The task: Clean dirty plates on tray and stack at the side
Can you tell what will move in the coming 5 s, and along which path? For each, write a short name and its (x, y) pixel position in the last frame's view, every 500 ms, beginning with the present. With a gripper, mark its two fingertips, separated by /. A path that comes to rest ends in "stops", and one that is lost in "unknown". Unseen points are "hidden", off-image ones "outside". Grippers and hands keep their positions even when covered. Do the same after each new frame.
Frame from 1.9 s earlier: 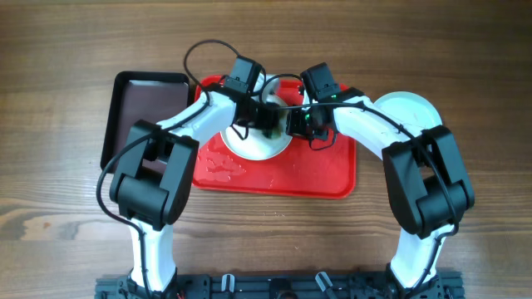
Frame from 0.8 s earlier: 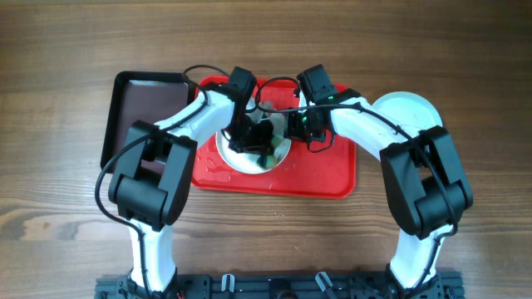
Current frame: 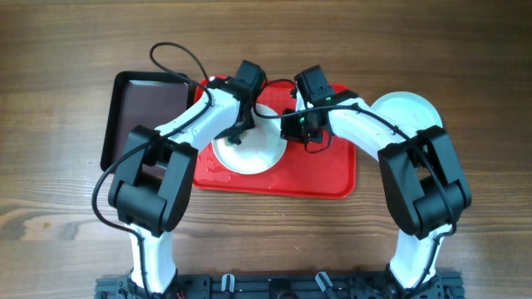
white plate: (249, 139) (251, 143) (254, 133) (261, 133) (284, 122) (309, 117) (320, 109) (324, 106) (318, 107) (300, 121) (363, 101)
green sponge: (234, 136) (266, 159) (249, 130) (227, 110) (214, 100) (218, 107) stops
robot's left gripper: (226, 131)/(226, 131) (270, 155)/(270, 155) (249, 123)/(250, 123) (220, 93)/(220, 93) (212, 90)/(212, 90) (217, 97)/(217, 97) stops
robot's right gripper: (285, 135)/(285, 135) (285, 136)/(286, 136) (288, 134)/(288, 134) (289, 136)/(289, 136) (326, 123)/(327, 123) (345, 114)/(346, 114) (346, 104)/(346, 104) (348, 101)/(349, 101) (339, 104)/(340, 103) (325, 117)/(325, 117) (402, 103)/(402, 103)

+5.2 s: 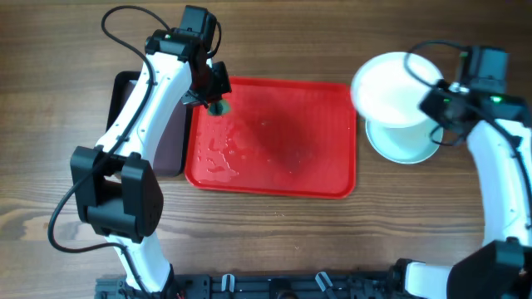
white plate: (396, 90) (401, 112) (404, 126) stops
green sponge: (218, 107) (210, 108) (194, 112) (165, 121) (151, 138) (145, 133) stops
robot's left gripper: (217, 97)/(217, 97) (216, 97)/(217, 97) (178, 102)/(178, 102) (155, 109)/(155, 109) (142, 129)/(179, 120) (126, 86)/(171, 76) (127, 79)/(174, 70) stops
robot's right gripper: (439, 109)/(439, 109) (437, 137)/(437, 137) (420, 117)/(430, 124) (371, 99)/(385, 103) (361, 101)/(375, 104) (370, 93)/(385, 95) (383, 110)/(432, 110) (387, 100)/(438, 94) (372, 140)/(420, 128) (363, 157)/(406, 144) (362, 158)/(404, 149)

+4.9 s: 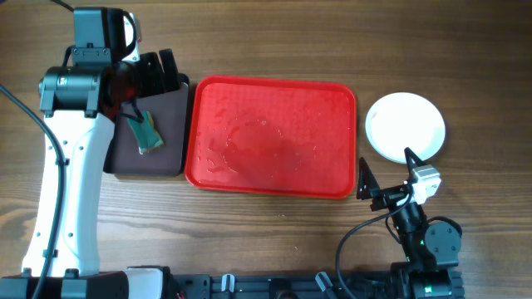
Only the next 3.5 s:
robot's left gripper: (127, 79)/(174, 70) (127, 79)/(174, 70) (116, 78)/(166, 69) (107, 119)/(158, 114) (132, 148)/(177, 147) (141, 159)/(184, 158) stops

